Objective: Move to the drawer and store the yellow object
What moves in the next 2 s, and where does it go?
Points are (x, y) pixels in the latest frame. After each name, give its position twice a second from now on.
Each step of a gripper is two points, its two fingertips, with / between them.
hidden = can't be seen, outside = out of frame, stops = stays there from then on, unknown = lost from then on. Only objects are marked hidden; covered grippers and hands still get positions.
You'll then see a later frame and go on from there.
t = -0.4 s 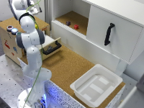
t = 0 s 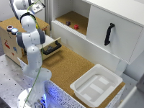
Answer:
gripper: (33, 16)/(27, 20) (37, 19)/(32, 23) (38, 22)/(33, 25) (40, 23)/(34, 25) (38, 23)/(35, 24)

